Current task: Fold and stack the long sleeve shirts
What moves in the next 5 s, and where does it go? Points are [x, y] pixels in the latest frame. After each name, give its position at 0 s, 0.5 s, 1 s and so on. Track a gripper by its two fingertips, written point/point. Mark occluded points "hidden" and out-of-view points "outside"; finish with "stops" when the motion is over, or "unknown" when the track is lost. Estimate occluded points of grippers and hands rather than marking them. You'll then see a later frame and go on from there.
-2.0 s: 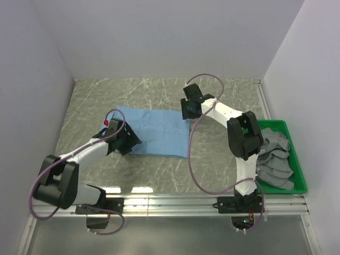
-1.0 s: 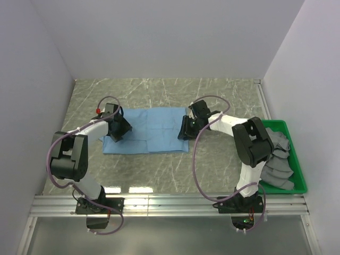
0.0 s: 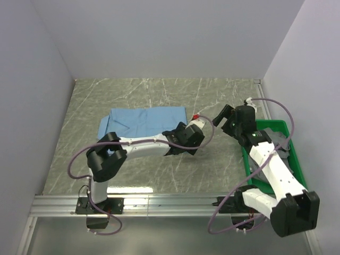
light blue long sleeve shirt: [145, 131] [145, 131] [143, 130] [138, 127] [140, 128] [142, 129] [147, 131] [159, 129] [172, 125] [178, 126] [179, 127]
robot's left gripper: [180, 138]/[193, 146] [183, 143]/[193, 150] [188, 147]/[188, 147] [181, 139]/[181, 139] [183, 138]/[183, 138] [185, 138]/[185, 138] [185, 137]/[188, 137] [163, 117]/[177, 117] [132, 125]/[143, 120] [139, 138]/[146, 133] [144, 138]/[148, 134]
robot's right gripper: [214, 121]/[228, 129] [221, 123]/[234, 133] [221, 123]/[234, 133] [210, 121]/[221, 131] [189, 123]/[197, 133] [172, 122]/[178, 129] [173, 130]/[173, 130] [186, 125]/[186, 125] [200, 114]/[200, 114] [204, 108]/[204, 108] [203, 110]/[203, 110]

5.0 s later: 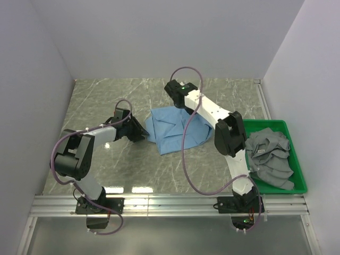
robot's left gripper: [145, 137]/[149, 134] [147, 139]/[150, 136] [147, 139]/[150, 136] [148, 139]/[150, 136] [148, 139]/[149, 138] [149, 139]/[149, 138] [149, 139]/[149, 138] [149, 139]/[149, 138] [145, 140]/[149, 136] [153, 130]/[159, 126] [166, 152]/[168, 152]
robot's right gripper: [202, 110]/[202, 110] [194, 112]/[194, 112] [182, 119]/[184, 117] [171, 127]/[176, 122] [168, 126]/[168, 126] [165, 126]/[165, 126] [163, 131]/[163, 131] [161, 130]/[161, 130] [160, 128]/[165, 127] [183, 123]/[187, 125] [182, 136]/[184, 138]

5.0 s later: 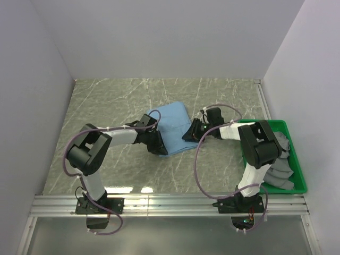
robot's left gripper: [166, 154]/[168, 153] [164, 157]/[166, 156] [164, 157]/[165, 156] [160, 156]/[161, 156] [160, 135]/[165, 132] [160, 132]/[163, 129] [158, 123]/[162, 120] [157, 118]/[161, 116] [157, 118]/[160, 115] [154, 115]/[158, 111] [152, 110]/[154, 108]
robot's right gripper: [182, 138]/[185, 139] [185, 139]/[188, 141] [182, 145]/[184, 146] [188, 146]/[190, 148] [185, 121]/[188, 123] [176, 123]/[178, 125] [179, 112]/[181, 114] [169, 102]/[171, 104] [180, 106]/[181, 108] [185, 101]/[187, 104] [184, 129]/[187, 131]

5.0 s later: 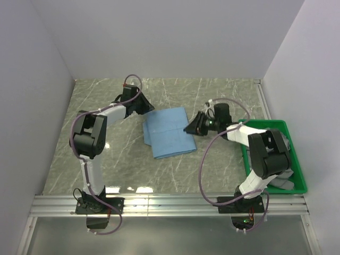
light blue long sleeve shirt: [169, 133] [169, 133] [170, 132] [169, 132] [164, 128] [163, 127] [163, 127] [160, 127] [150, 127] stops
robot's left gripper: [152, 110]/[154, 108] [153, 112]/[155, 111] [140, 107]/[151, 99] [150, 145]/[156, 142] [142, 126]/[151, 123] [123, 118]/[137, 109] [135, 144]/[144, 136] [138, 134]/[139, 133] [114, 125]/[129, 118] [152, 129]/[168, 134] [163, 143]/[172, 152]
robot's right gripper: [184, 129]/[187, 131] [188, 147]/[191, 149] [192, 137]/[197, 138] [191, 146]/[196, 146] [164, 155]/[167, 154] [168, 131]/[176, 130] [190, 122]/[195, 123] [185, 131]/[188, 131] [174, 135]/[181, 136] [194, 126]/[208, 130] [205, 128]/[218, 134]

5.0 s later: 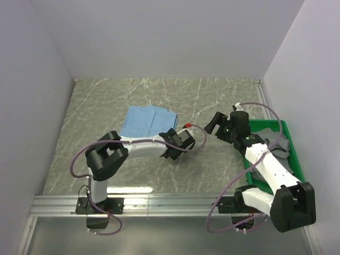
light blue long sleeve shirt: [149, 127] [147, 126] [147, 125] [148, 126] [150, 127] [153, 129] [157, 128] [175, 121] [209, 109] [223, 94] [205, 113]
robot's left gripper: [163, 143]/[172, 152] [165, 146]/[166, 147] [165, 143]/[165, 143] [169, 143]/[169, 143] [170, 144]/[170, 144] [175, 142]/[175, 142] [166, 136]/[180, 141] [128, 119]/[143, 118] [113, 120]/[129, 117] [112, 120]/[127, 117] [110, 119]/[125, 116]
robot's right gripper: [205, 128]/[219, 134] [205, 128]/[217, 135] [198, 125]/[206, 135] [178, 125]/[185, 136] [163, 124]/[170, 134] [161, 127]/[165, 132] [169, 131]/[169, 131] [187, 118]/[187, 118] [219, 101]/[219, 101] [223, 92]/[223, 92] [189, 119]/[189, 119]

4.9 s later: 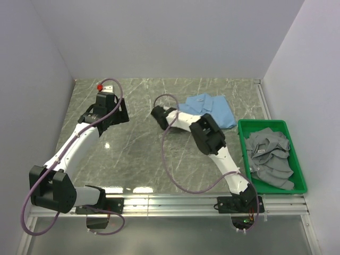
light blue long sleeve shirt: [208, 113] [196, 116] [194, 118] [192, 120] [191, 122] [190, 123] [190, 123] [190, 124] [189, 123] [192, 117] [201, 101]
robot's left gripper: [111, 119]/[126, 116] [108, 119]/[124, 115] [105, 119]/[120, 114] [111, 120]/[125, 115] [139, 121]/[149, 115] [161, 118]/[164, 116] [151, 115]/[162, 109] [116, 91]/[131, 84] [104, 114]/[119, 107] [102, 113]/[118, 107] [101, 113]/[117, 106]
robot's right gripper: [195, 117]/[195, 116] [179, 128]/[181, 121] [165, 125]/[172, 119] [181, 138]/[185, 137] [174, 143]/[178, 143] [171, 145]/[175, 144] [181, 138]/[188, 138] [193, 139]/[201, 148] [195, 134]/[198, 144] [192, 135]/[193, 137] [201, 112]/[201, 113]

